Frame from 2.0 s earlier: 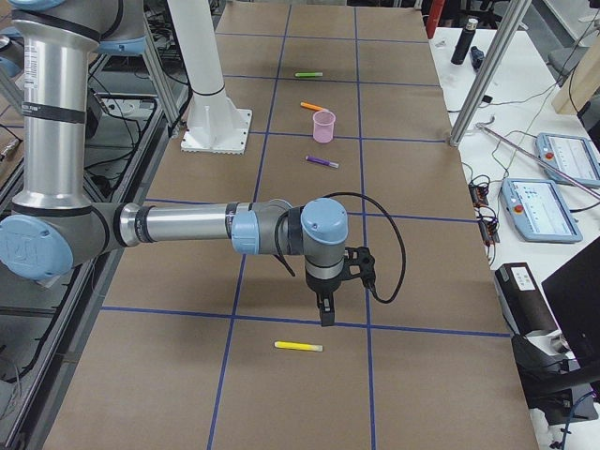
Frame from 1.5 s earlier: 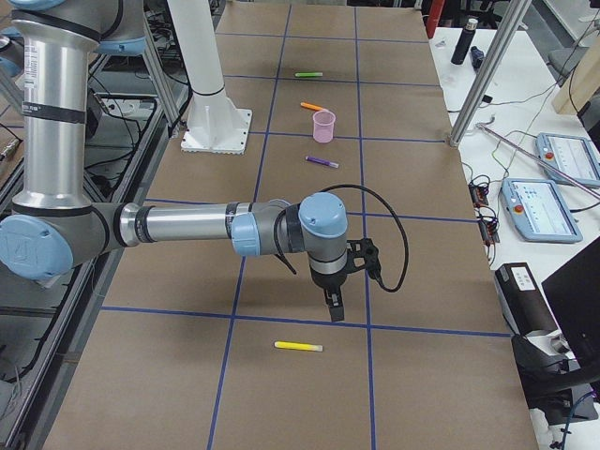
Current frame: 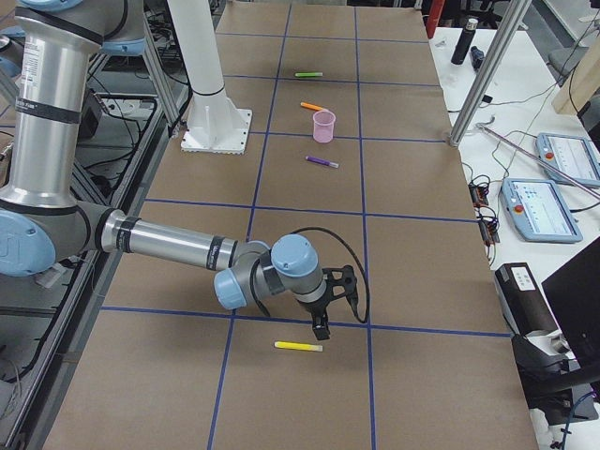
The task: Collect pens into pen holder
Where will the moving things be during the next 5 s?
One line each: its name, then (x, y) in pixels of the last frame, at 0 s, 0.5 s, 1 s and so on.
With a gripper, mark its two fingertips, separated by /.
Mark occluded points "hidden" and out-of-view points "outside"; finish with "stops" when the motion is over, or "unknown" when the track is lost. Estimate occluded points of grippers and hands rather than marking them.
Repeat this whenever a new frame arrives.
yellow pen: (298, 346) (298, 346) (298, 346) (300, 343) (308, 333) (316, 323) (325, 296) (339, 227) (353, 157) (348, 130) (340, 113)
robot's right gripper: (323, 299)/(327, 332) (316, 322)/(315, 354) (314, 331)/(312, 358) (314, 333)/(312, 353) (312, 338)/(311, 353) (315, 340)/(315, 345) (347, 292)/(348, 297) (375, 211)/(378, 215) (364, 146)/(367, 149) (355, 104)/(358, 107) (347, 87)/(350, 90)

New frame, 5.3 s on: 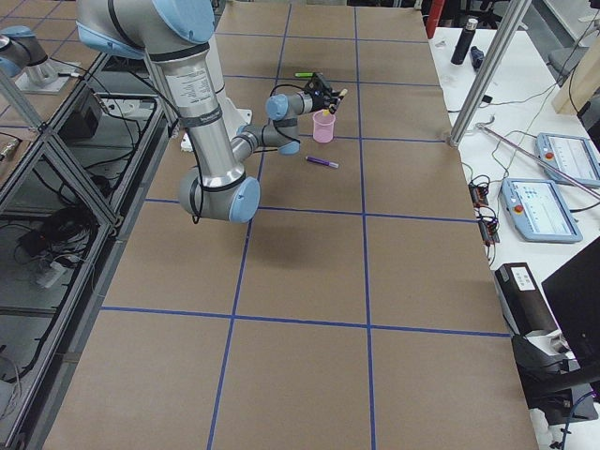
yellow pen: (335, 102) (329, 114) (324, 125) hidden hidden hidden (324, 125) stops
robot's left gripper: outside outside outside outside/(353, 6) (350, 20)/(347, 26) (334, 44)/(333, 52) (326, 62)/(326, 72) (321, 68)/(320, 77) (318, 69)/(317, 77) stops
robot's right gripper: (340, 94)/(342, 97) (337, 93)/(342, 99) (335, 86)/(346, 103) (358, 100)/(365, 118) (372, 130)/(376, 149) (379, 151)/(382, 172) (372, 170)/(375, 191) stops

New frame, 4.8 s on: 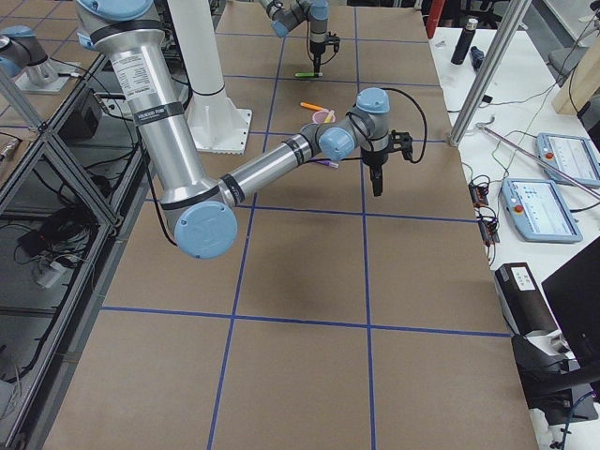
green pen: (308, 74) (308, 74) (308, 74) (308, 74) (308, 74) (308, 73) (314, 72) (325, 77) (337, 84) (338, 95) (337, 106)
robot's left gripper: (316, 71)/(316, 78) (316, 72)/(315, 78) (315, 72)/(315, 77) (315, 73)/(314, 77) (314, 74)/(313, 78) (314, 75)/(313, 77) (317, 71)/(316, 73) (335, 73)/(334, 74) (345, 81)/(343, 82) (348, 94)/(347, 95) (345, 105)/(343, 106)

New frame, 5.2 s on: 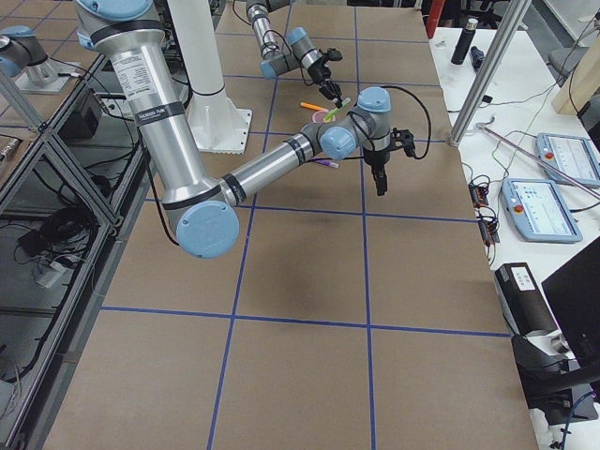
green pen: (337, 110) (325, 123) hidden hidden hidden hidden hidden hidden hidden (324, 125) (324, 125)
robot's left gripper: (342, 107)/(341, 107) (337, 110)/(335, 111) (338, 103)/(329, 104) (343, 73)/(335, 77) (345, 42)/(338, 49) stops
robot's right gripper: (375, 174)/(381, 194) (376, 171)/(382, 191) (374, 155)/(383, 175) (366, 145)/(373, 163) (346, 145)/(345, 162) (336, 147)/(331, 162) (331, 149)/(325, 163) (323, 156)/(319, 165) (318, 157)/(314, 165) (315, 158)/(312, 164) (314, 160)/(313, 162)

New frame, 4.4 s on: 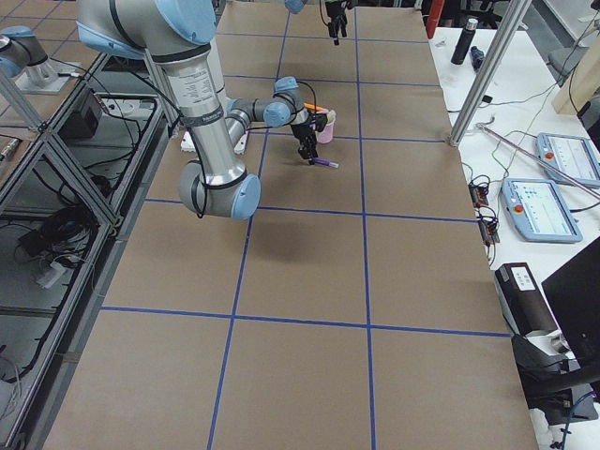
purple pen: (322, 161) (322, 161) (323, 161) (328, 151) (336, 133) (344, 115) (343, 110) (337, 111) (331, 116) (326, 124) (324, 126)
robot's right gripper: (315, 158)/(313, 164) (314, 160)/(313, 162) (314, 160)/(313, 162) (321, 152)/(320, 155) (329, 126)/(329, 129) (335, 114)/(335, 117) (335, 112)/(335, 115) (328, 113)/(328, 115) (324, 115)/(324, 118) stops

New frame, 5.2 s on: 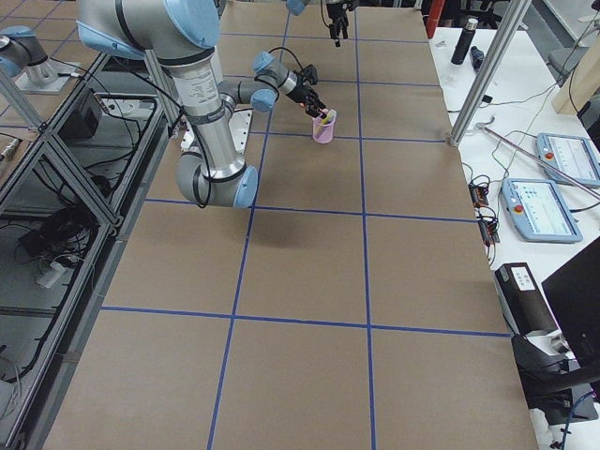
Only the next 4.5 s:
robot's left gripper: (345, 39)/(338, 47) (346, 40)/(340, 48) (344, 53)/(339, 61) (343, 78)/(336, 88) (333, 94)/(324, 105) (324, 102)/(316, 112) (321, 106)/(317, 111) stops
robot's right gripper: (325, 110)/(326, 118) (337, 113)/(339, 128) (347, 125)/(350, 141) (353, 139)/(360, 156) (355, 144)/(362, 161) stops

